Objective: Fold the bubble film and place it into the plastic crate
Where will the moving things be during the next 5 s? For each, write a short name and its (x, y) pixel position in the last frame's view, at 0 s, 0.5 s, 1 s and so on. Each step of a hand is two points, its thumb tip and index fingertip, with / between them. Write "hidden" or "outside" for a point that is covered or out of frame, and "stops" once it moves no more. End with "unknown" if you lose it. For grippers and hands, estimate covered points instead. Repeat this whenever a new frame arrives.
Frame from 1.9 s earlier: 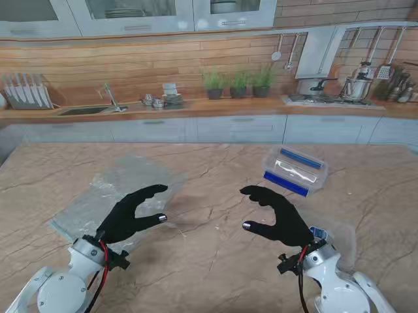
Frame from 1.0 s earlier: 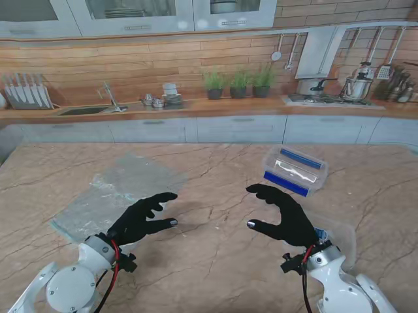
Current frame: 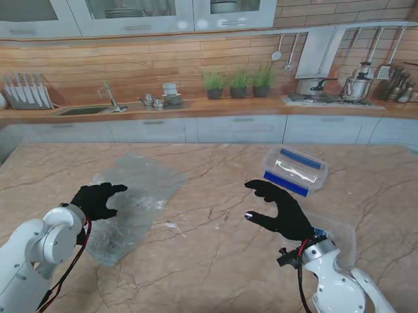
translucent bubble film: (119, 205) (125, 206) (142, 209) (158, 211) (174, 218) (185, 229) (197, 239) (197, 242) stops
left hand: (117, 212)/(127, 188) (123, 213)/(136, 187) (144, 216)/(156, 194) (165, 219)/(176, 200) (176, 229)/(188, 214) (184, 238)/(195, 231) (197, 245)/(206, 238) (202, 241)/(207, 229) (194, 215)/(194, 200) (167, 196)/(165, 183) (164, 195)/(162, 179)
right hand: (246, 215)/(245, 185) (246, 213)/(246, 183) (248, 209)/(247, 181) (249, 206)/(249, 179) (251, 205)/(250, 179) (252, 204)/(251, 179) (252, 204)/(251, 179) (246, 204)/(246, 180) (231, 204)/(233, 182) (223, 192)/(226, 175) (223, 193)/(226, 174)

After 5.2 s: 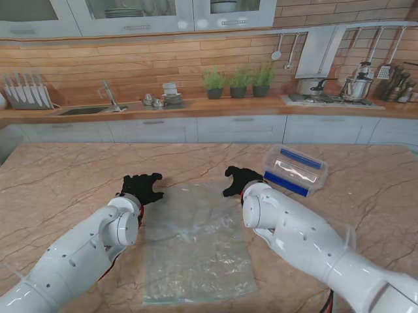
translucent bubble film: (197, 243) (197, 243) (199, 242) (195, 246) (190, 253) (185, 257) (185, 257) (185, 256) (191, 251) (206, 241) (215, 230)
left hand: (163, 194)/(161, 177) (165, 196)/(161, 175) (167, 199)/(162, 178) (171, 198)/(170, 180) (168, 201)/(170, 182) (170, 202)/(172, 183) (173, 202)/(173, 177) (172, 203)/(174, 185) (173, 199)/(170, 183) (179, 192)/(174, 177) (180, 185)/(181, 173)
right hand: (223, 194)/(227, 174) (222, 194)/(223, 175) (223, 190)/(222, 174) (223, 191)/(222, 178) (224, 192)/(222, 185) (224, 198)/(221, 191) (225, 198)/(222, 192) (224, 195)/(221, 189) (223, 187)/(220, 181) (224, 172)/(222, 166) (225, 160)/(223, 155)

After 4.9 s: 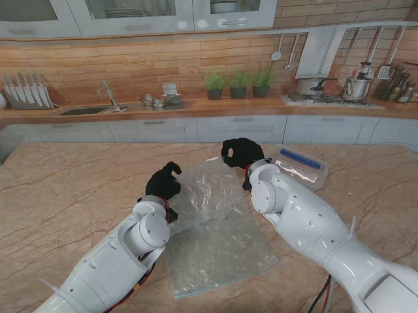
translucent bubble film: (215, 231) (214, 224) (210, 210) (214, 214) (216, 224) (217, 227) (215, 229) (213, 231) stops
left hand: (180, 185)/(180, 172) (182, 177)/(185, 171) (180, 162)/(185, 158) (189, 170)/(197, 165) (196, 194)/(205, 190) (200, 217)/(209, 212) (200, 232)/(208, 226) (200, 248)/(207, 241) (205, 252)/(205, 245) (209, 251)/(203, 246) (210, 251)/(203, 246)
right hand: (225, 161)/(223, 155) (224, 155)/(222, 150) (225, 147)/(223, 142) (237, 159)/(234, 154) (252, 188)/(249, 183) (258, 207)/(255, 200) (257, 215)/(254, 202) (256, 222)/(253, 204) (243, 205)/(243, 187) (229, 194)/(225, 177) (224, 199)/(220, 179)

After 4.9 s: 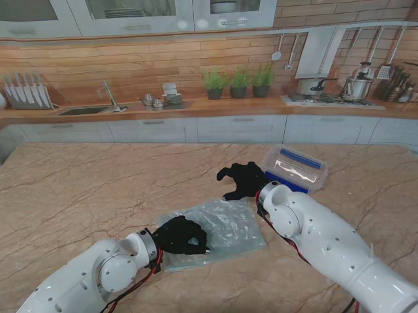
translucent bubble film: (212, 234) (212, 234) (212, 235) (211, 234) (210, 233) (212, 231) (215, 230) (217, 231) (208, 236) (203, 239) (203, 237)
left hand: (210, 252)/(203, 246) (211, 250)/(204, 246) (211, 250)/(204, 245) (210, 248)/(204, 243) (207, 239)/(201, 234) (204, 221)/(202, 212) (214, 213)/(210, 211) (214, 210)/(210, 211) (204, 203)/(202, 213) (202, 203)/(197, 214) (201, 207)/(197, 215)
right hand: (223, 198)/(218, 179) (232, 201)/(226, 180) (232, 206)/(227, 194) (226, 206)/(223, 197) (221, 198)/(222, 191) (224, 195)/(223, 188) (224, 195)/(223, 188) (217, 193)/(217, 186) (202, 186)/(200, 191) (197, 190)/(193, 193) (197, 189)/(194, 192)

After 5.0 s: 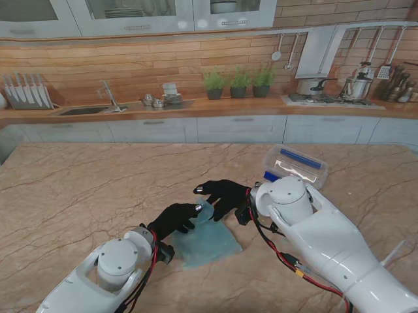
translucent bubble film: (203, 237) (204, 235) (207, 236) (208, 236) (205, 235) (203, 235) (202, 235) (203, 235) (198, 230) (198, 228) (198, 224)
left hand: (201, 207)/(197, 215) (203, 217)/(197, 206) (207, 226)/(197, 211) (206, 224)/(195, 211) (203, 218)/(185, 209) (195, 222)/(179, 209) (198, 215)/(182, 207) (191, 219)/(178, 207) (187, 218)/(175, 202) (186, 216)/(174, 201) (185, 212)/(171, 198)
right hand: (197, 189)/(194, 192) (196, 188)/(194, 191) (196, 187)/(193, 189) (194, 188)/(189, 189) (189, 191)/(186, 190) (191, 186)/(185, 183) (205, 188)/(207, 181) (213, 197)/(216, 195) (210, 202)/(216, 200) (203, 207)/(212, 200) (196, 211)/(208, 200)

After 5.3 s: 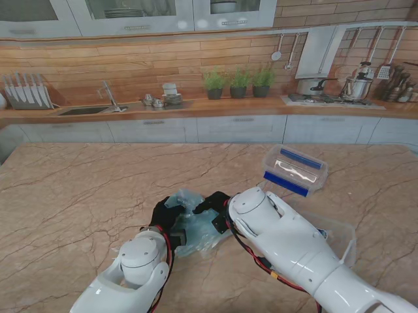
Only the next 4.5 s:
translucent bubble film: (197, 222) (199, 217) (203, 205) (210, 198) (209, 205) (206, 211) (207, 211) (209, 212) (210, 210) (205, 205)
left hand: (185, 209)/(170, 197) (187, 200)/(176, 192) (181, 191)/(176, 183) (191, 200)/(182, 174) (200, 203)/(192, 167) (201, 205)/(198, 168) (200, 205)/(195, 174) (202, 206)/(191, 182) (201, 199)/(189, 180) (193, 192)/(180, 176)
right hand: (193, 212)/(206, 200) (201, 205)/(212, 190) (207, 193)/(217, 175) (212, 189)/(219, 168) (208, 197)/(212, 175) (206, 203)/(208, 180) (205, 203)/(206, 181) (205, 203)/(204, 182) (208, 199)/(208, 182) (219, 188)/(216, 175)

